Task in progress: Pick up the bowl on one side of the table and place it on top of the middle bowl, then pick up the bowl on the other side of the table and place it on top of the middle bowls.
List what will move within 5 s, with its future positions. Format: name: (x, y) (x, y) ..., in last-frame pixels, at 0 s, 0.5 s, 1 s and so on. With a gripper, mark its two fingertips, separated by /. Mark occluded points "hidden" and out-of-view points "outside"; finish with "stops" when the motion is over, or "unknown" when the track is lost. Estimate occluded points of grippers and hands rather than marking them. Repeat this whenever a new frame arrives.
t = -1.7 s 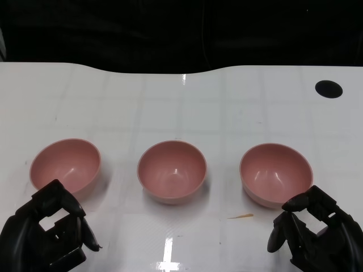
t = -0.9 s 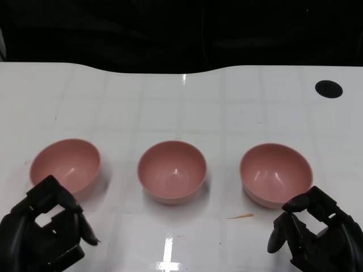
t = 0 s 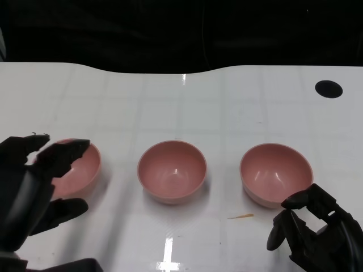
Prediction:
pink bowl: (66, 170) (66, 170) (66, 170) (66, 170) (66, 170) (64, 168) (61, 165) (64, 160) (72, 155) (95, 144) (128, 130)
left gripper: (88, 206)/(90, 142) (86, 208)/(90, 151) (84, 210)/(91, 159) (82, 212)/(92, 167) (78, 211)/(87, 169) (77, 208)/(86, 169) (79, 203)/(86, 168) (80, 195)/(88, 163) (80, 184)/(89, 155) (97, 175)/(108, 147) (124, 165)/(139, 138)
right gripper: (285, 210)/(281, 205) (284, 210)/(280, 205) (283, 209)/(279, 204) (282, 209)/(278, 203) (282, 205)/(277, 199) stops

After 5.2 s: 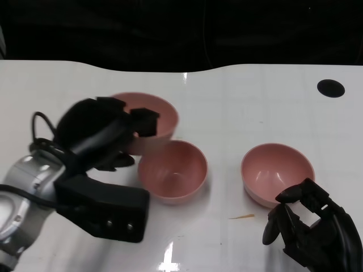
pink bowl: (141, 124) (171, 144) (170, 154) (170, 155) (171, 158) (175, 161) (176, 164) (172, 167) stops
left gripper: (134, 162)/(151, 134) (161, 180)/(180, 155) (161, 188)/(180, 163) (162, 189)/(182, 165) (165, 191)/(184, 166) (172, 196)/(192, 165) (178, 200)/(197, 163) (180, 203)/(197, 158) (181, 212)/(198, 155) (182, 218)/(200, 151) (184, 212)/(201, 143)

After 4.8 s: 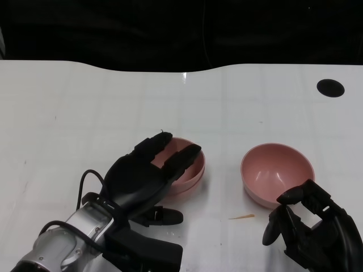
left gripper: (183, 218)/(201, 147) (187, 200)/(200, 134) (150, 205)/(161, 165) (108, 215)/(116, 203) (86, 223)/(93, 228) (86, 225)/(93, 232) (85, 222)/(92, 229) (85, 222)/(93, 229) (87, 219)/(97, 226) stops
right gripper: (282, 206)/(277, 200) (282, 206)/(277, 201) (286, 205)/(281, 200) (290, 204)/(286, 199) (293, 203)/(288, 198) (286, 209)/(276, 198) (274, 223)/(252, 196) (273, 231)/(249, 166) (275, 223)/(244, 160) (270, 215)/(243, 161) (269, 215)/(244, 165)

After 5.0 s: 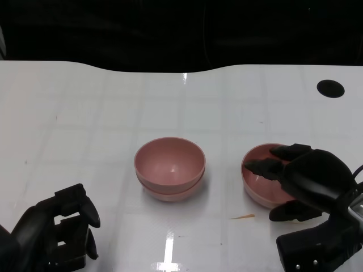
pink bowl: (276, 176) (273, 171) (270, 167) (261, 155) (234, 119) (189, 109) (168, 124) (168, 138) (173, 145) (175, 153) (171, 158)
left gripper: (88, 219)/(99, 227) (89, 219)/(99, 226) (89, 218)/(99, 226) (90, 219)/(100, 226) (91, 219)/(103, 226) (93, 218)/(104, 226) stops
right gripper: (269, 215)/(244, 165) (264, 209)/(245, 169) (259, 204)/(245, 174) (251, 193)/(244, 171) (232, 162)/(228, 141) (199, 155)/(190, 134) (183, 167)/(172, 147) (186, 177)/(172, 158) (189, 182)/(177, 164) (189, 190)/(177, 173) (186, 193)/(171, 176)

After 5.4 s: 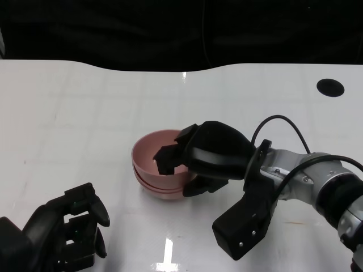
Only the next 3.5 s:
left gripper: (96, 218)/(108, 226) (97, 218)/(109, 225) (94, 214)/(106, 221) (85, 205)/(98, 210) (76, 206)/(88, 209) (74, 213)/(84, 215) stops
right gripper: (183, 192)/(165, 174) (192, 197)/(153, 155) (210, 186)/(176, 137) (252, 168)/(236, 134) (284, 187)/(276, 178) (298, 200)/(292, 194) (306, 198)/(299, 192) (306, 198)/(300, 192)

